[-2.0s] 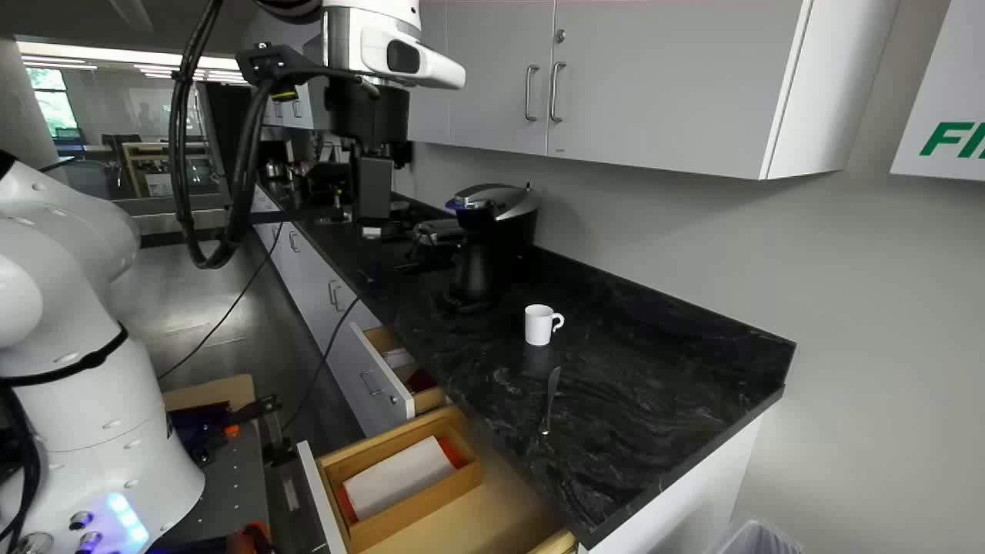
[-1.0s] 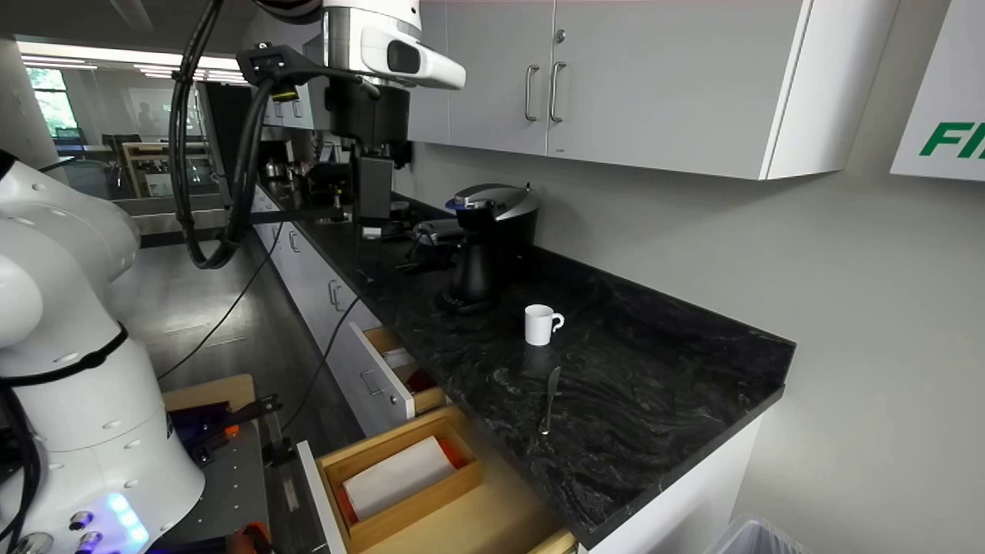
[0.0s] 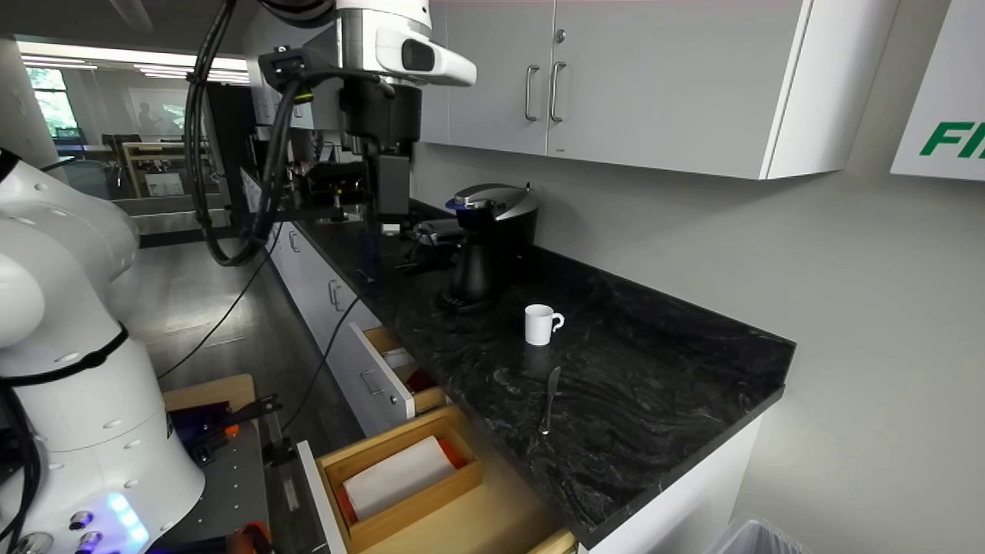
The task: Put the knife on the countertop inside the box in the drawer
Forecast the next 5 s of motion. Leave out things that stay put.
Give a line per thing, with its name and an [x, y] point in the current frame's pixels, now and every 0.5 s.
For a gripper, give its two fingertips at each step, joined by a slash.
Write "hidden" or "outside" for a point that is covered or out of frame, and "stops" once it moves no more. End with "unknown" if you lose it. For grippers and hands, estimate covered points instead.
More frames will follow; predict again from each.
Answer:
gripper: [390, 256]/[379, 236] [453, 224]/[418, 213] [498, 229]/[455, 221] [510, 248]/[475, 239] [507, 269]/[473, 259] [506, 279]/[473, 268] [526, 301]/[490, 288] [558, 339]/[513, 323] [549, 350]/[501, 334] [551, 353]/[504, 337] [553, 356]/[507, 341]

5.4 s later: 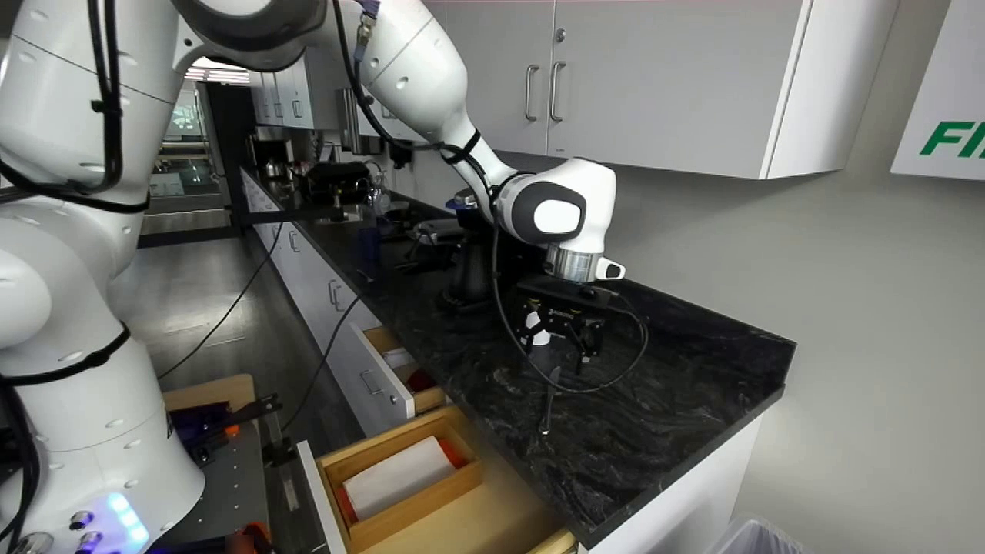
silver table knife: [549, 400] [549, 400] [549, 400] [549, 400] [549, 400] [549, 400] [550, 400] [556, 400] [555, 398] [551, 383] [499, 388]
gripper: [577, 373]/[530, 359] [588, 388]/[543, 376] [584, 399]/[541, 387] [583, 405]/[540, 395] [579, 403]/[536, 394] [573, 405]/[531, 396] [568, 407]/[539, 401] [561, 406]/[552, 404] [559, 406]/[553, 405] [559, 389]/[553, 388] [526, 382]/[521, 381]

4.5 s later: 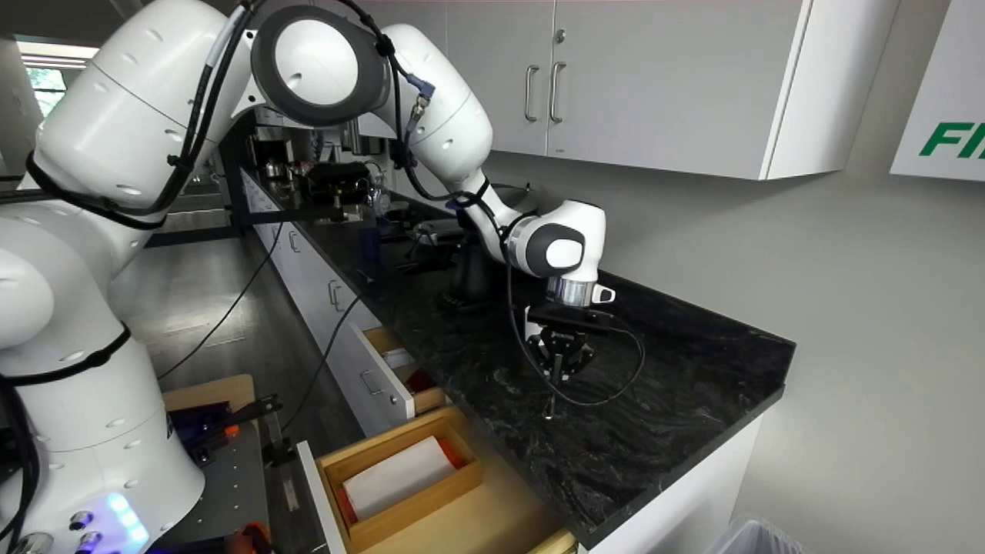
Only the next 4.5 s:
silver table knife: [554, 383] [502, 388] [450, 392] [405, 395] [388, 402] [386, 411] [383, 422] [379, 433] [378, 439] [377, 444]
gripper: [559, 390]/[553, 389] [530, 382]/[524, 381] [463, 391]/[457, 388] [410, 397]/[405, 393] [394, 401]/[389, 397] [397, 410]/[392, 407] [394, 415]/[390, 411] [388, 430]/[369, 410] [383, 439]/[355, 406] [383, 439]/[356, 406]

